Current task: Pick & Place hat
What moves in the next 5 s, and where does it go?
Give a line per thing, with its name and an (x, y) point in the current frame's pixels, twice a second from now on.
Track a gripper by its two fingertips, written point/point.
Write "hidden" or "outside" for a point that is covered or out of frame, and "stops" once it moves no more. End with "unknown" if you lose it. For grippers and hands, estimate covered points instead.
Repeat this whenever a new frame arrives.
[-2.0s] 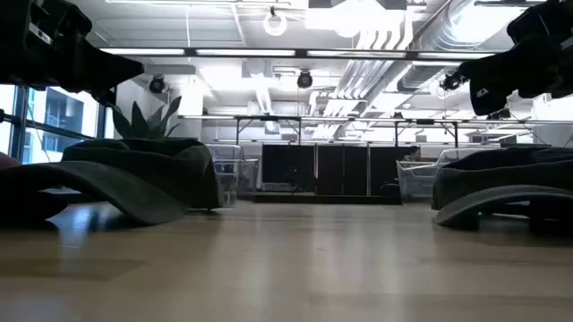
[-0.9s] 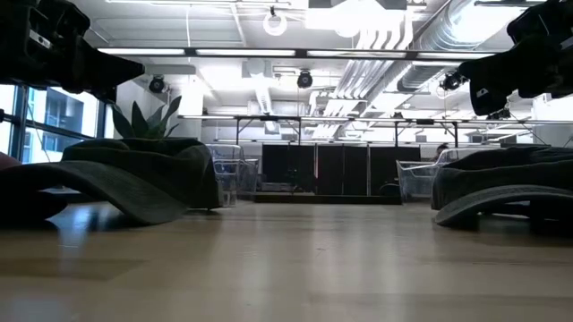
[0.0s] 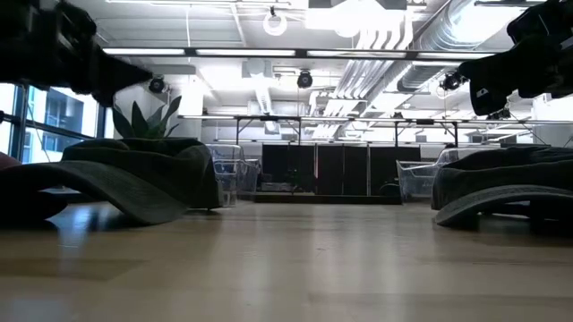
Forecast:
dark green baseball cap: (115, 181) (117, 181) (122, 182) (128, 183) (161, 170) (166, 186) (166, 186) (176, 185) (252, 97) (238, 92) (245, 117)
robot's left gripper: (153, 79)/(153, 79) (152, 99)/(152, 93) (105, 156)/(116, 152) (136, 166)/(137, 161) (184, 24)/(184, 24) (193, 66)/(192, 63) (217, 146)/(216, 145) (227, 172)/(225, 172) (236, 34)/(235, 34) (222, 47)/(222, 47) (230, 55)/(230, 55)
robot's right gripper: (461, 71)/(461, 71) (461, 71)/(461, 71) (461, 71)/(461, 71) (461, 71)/(461, 71) (461, 71)/(461, 71) (461, 71)/(461, 71) (461, 71)/(461, 71) (453, 63)/(453, 63) (452, 25)/(452, 25) (397, 78)/(397, 78) (289, 31)/(289, 31)

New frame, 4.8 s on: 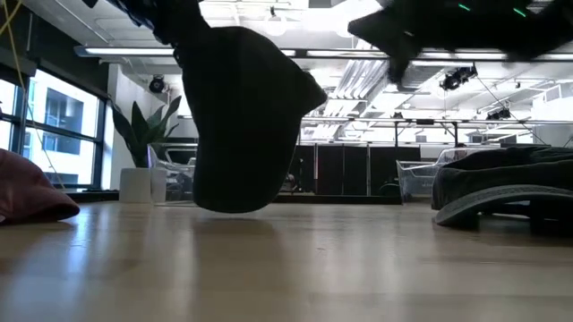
dark green baseball cap: (248, 116) (242, 117) (237, 121) (257, 106) (275, 102) (285, 106) (282, 100) (291, 115) (288, 106) (233, 111) (220, 113)
robot's left gripper: (230, 54)/(230, 54) (230, 56)/(230, 56) (231, 58)/(231, 58) (223, 41)/(219, 33) (260, 40)/(237, 20) (203, 16)/outside (229, 1)/outside (266, 33)/(232, 14) (236, 21)/(232, 20) (240, 20)/(239, 19) (234, 12)/(233, 11)
robot's right gripper: (339, 26)/(339, 26) (283, 33)/(282, 40) (253, 71)/(262, 79) (265, 48)/(265, 50) (283, 21)/(283, 22) outside/(318, 0) (307, 5)/(306, 6) (298, 14)/(298, 15) outside outside outside/(270, 14)

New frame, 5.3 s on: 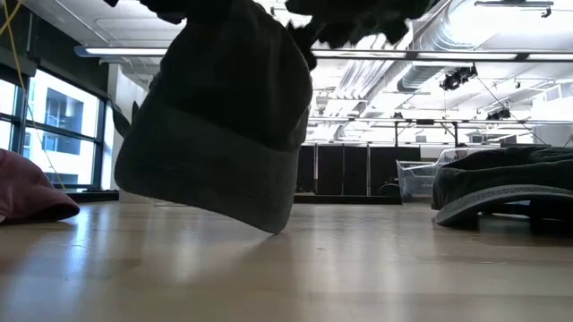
dark green baseball cap: (219, 115) (244, 116) (235, 115) (270, 107) (291, 115) (285, 115) (264, 112) (212, 92) (217, 69) (220, 123) (223, 149)
robot's left gripper: (232, 8)/(230, 7) (208, 25)/(206, 24) (210, 8)/outside (185, 10)/outside (241, 2)/outside (288, 35)/outside (271, 25)/(269, 23) (226, 31)/(226, 30) (223, 35)/(222, 35) (226, 93)/(226, 93) (224, 115)/(223, 116)
robot's right gripper: (288, 8)/(261, 43) outside/(297, 9) (300, 14)/(298, 17) outside (316, 10)/(316, 11) (300, 28)/(300, 28) (298, 35)/(296, 37) (326, 84)/(325, 87) (301, 91)/(301, 93) (293, 94)/(293, 97) (284, 85)/(285, 88)

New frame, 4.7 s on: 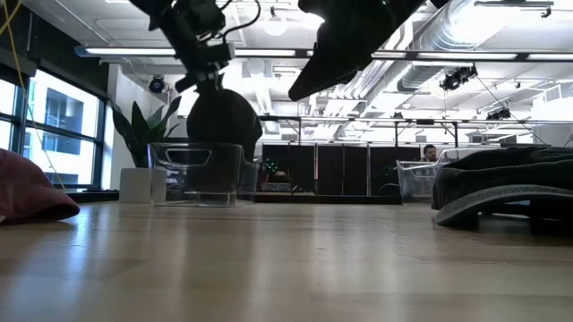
dark green baseball cap: (222, 145) (223, 151) (224, 157) stops
maroon baseball cap: hidden hidden hidden hidden hidden hidden (414, 89) (372, 121) (318, 143) (283, 191) (313, 190)
robot's left gripper: (225, 105)/(225, 105) (226, 115)/(223, 118) (223, 83)/(226, 87) (272, 55)/(270, 44) (302, 65)/(294, 58) (311, 77)/(306, 72) (284, 52)/(282, 51) (215, 28)/(212, 31) (203, 65)/(198, 64) (213, 39)/(197, 31) (247, 148)/(240, 142)
robot's right gripper: (292, 93)/(292, 96) (284, 84)/(284, 87) (288, 89)/(288, 92) (410, 76)/(406, 83) outside outside (545, 4)/(544, 5) (327, 25)/(326, 25) (307, 88)/(306, 88) (336, 82)/(318, 105) (351, 202)/(347, 203)

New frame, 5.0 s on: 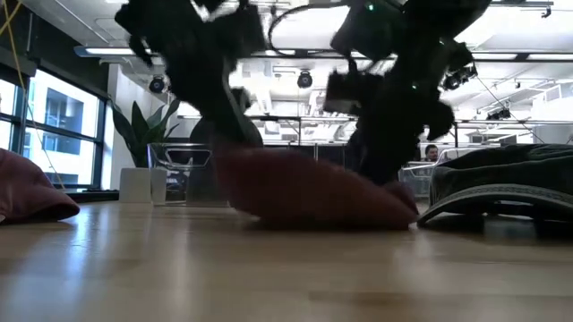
maroon baseball cap: (313, 190) (318, 192) (320, 189) (320, 178) (314, 188) (320, 193) (335, 193) (349, 193) (351, 194) (339, 189) (329, 184)
robot's left gripper: (247, 148)/(240, 142) (235, 127)/(233, 122) (240, 128)/(239, 123) (252, 112)/(249, 106) (275, 158)/(277, 159) (255, 177)/(261, 180) (221, 191)/(224, 198) (268, 159)/(271, 159) (241, 181)/(243, 186) (257, 158)/(257, 157) (283, 209)/(288, 213)
robot's right gripper: (351, 202)/(347, 203) (336, 140)/(337, 145) (325, 203)/(324, 202) (317, 140)/(317, 140) (322, 188)/(323, 183) (324, 133)/(321, 138) (380, 212)/(378, 211) (348, 172)/(348, 172) (335, 194)/(333, 198) (317, 177)/(317, 178) (310, 167)/(310, 167)

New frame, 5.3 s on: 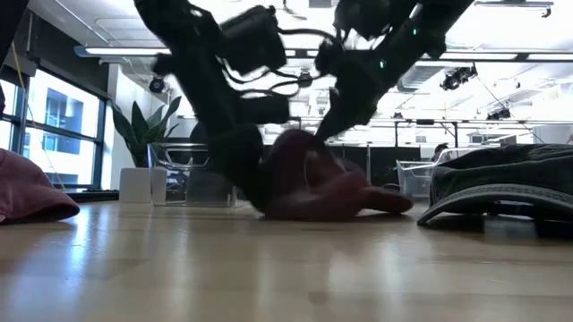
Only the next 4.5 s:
maroon baseball cap: (327, 181) (325, 182) (335, 187) (333, 188) (334, 192) (337, 188) (341, 184) (348, 180) (358, 180) (372, 188)
charcoal gray baseball cap: (510, 185) (510, 185) (510, 185) (510, 185) (510, 185) (510, 185) (511, 185) (515, 185) (524, 184) (529, 185)
robot's left gripper: (261, 206)/(262, 210) (277, 200)/(280, 204) (268, 208)/(271, 211) (265, 181)/(267, 183) (263, 186)/(267, 189) (263, 201)/(267, 203) (269, 205)/(273, 209) (290, 175)/(294, 177) (298, 184)/(303, 188) (269, 144)/(271, 147)
robot's right gripper: (311, 141)/(312, 142) (315, 149)/(315, 149) (327, 197)/(329, 197) (330, 132)/(325, 140) (321, 177)/(304, 176) (331, 193)/(311, 183) (336, 161)/(333, 160) (342, 157)/(339, 157) (351, 157)/(350, 157) (367, 174)/(363, 172)

